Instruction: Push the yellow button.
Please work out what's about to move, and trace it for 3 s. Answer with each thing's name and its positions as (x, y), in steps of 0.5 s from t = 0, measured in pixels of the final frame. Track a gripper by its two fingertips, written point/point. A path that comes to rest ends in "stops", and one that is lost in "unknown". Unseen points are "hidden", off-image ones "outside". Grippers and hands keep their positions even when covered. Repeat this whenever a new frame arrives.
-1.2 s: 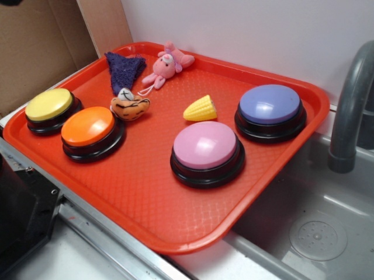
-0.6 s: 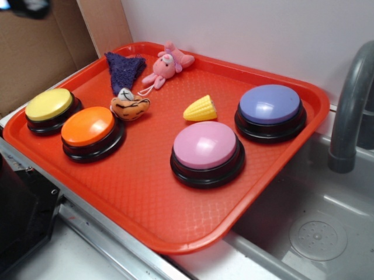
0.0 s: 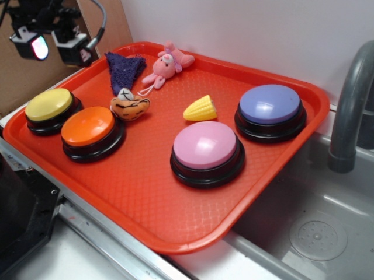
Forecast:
robot's right gripper: (47, 58)/(83, 64) (34, 79)/(66, 82) (50, 93)/(81, 98) (43, 91)/(73, 96) (29, 70)/(61, 77) (26, 61)/(58, 65) (16, 56)/(49, 61)

